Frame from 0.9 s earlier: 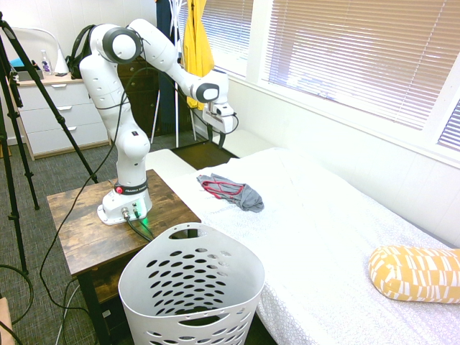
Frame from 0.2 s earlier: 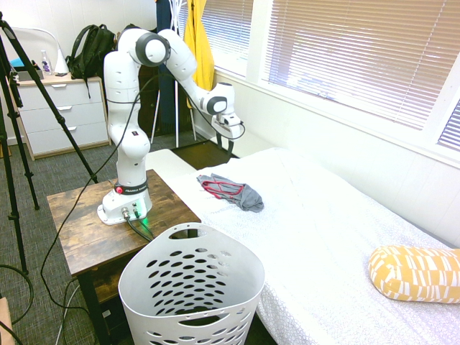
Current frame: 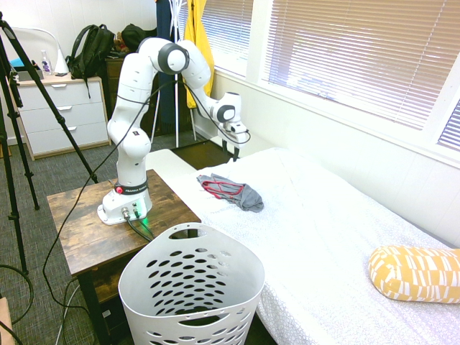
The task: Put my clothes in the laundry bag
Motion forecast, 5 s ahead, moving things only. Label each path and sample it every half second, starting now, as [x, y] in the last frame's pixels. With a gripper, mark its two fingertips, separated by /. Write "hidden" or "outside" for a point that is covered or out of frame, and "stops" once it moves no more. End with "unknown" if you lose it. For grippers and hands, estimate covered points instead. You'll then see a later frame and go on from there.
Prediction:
gray garment with red trim: [232, 193] [232, 193] [232, 193] [232, 193] [233, 193] [233, 192] [233, 189] [232, 186] [234, 166] [228, 145] [203, 153]
robot gripper: [225, 154]/[234, 162] [223, 172]/[231, 177] [222, 179]/[231, 183] [221, 185]/[231, 190] [223, 186]/[230, 190] [224, 183]/[230, 187] [226, 177]/[230, 180] [228, 171]/[231, 173] [234, 145]/[236, 147] [233, 115]/[235, 116] [212, 109]/[213, 111]

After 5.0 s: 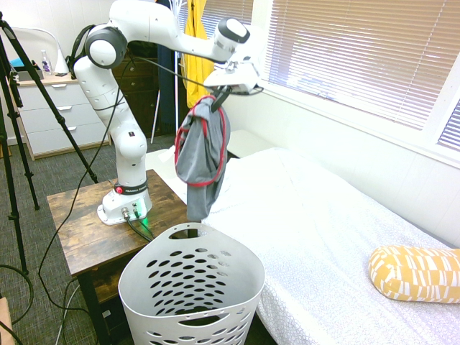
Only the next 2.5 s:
gray garment with red trim: [203, 153] [172, 229] [185, 278] [186, 296] [188, 314] [188, 323]
robot gripper: [212, 109]/[213, 111] [180, 192]/[181, 194] [187, 240]/[188, 242] [213, 204]/[217, 209] [239, 169]/[245, 175] [253, 150]/[260, 157]

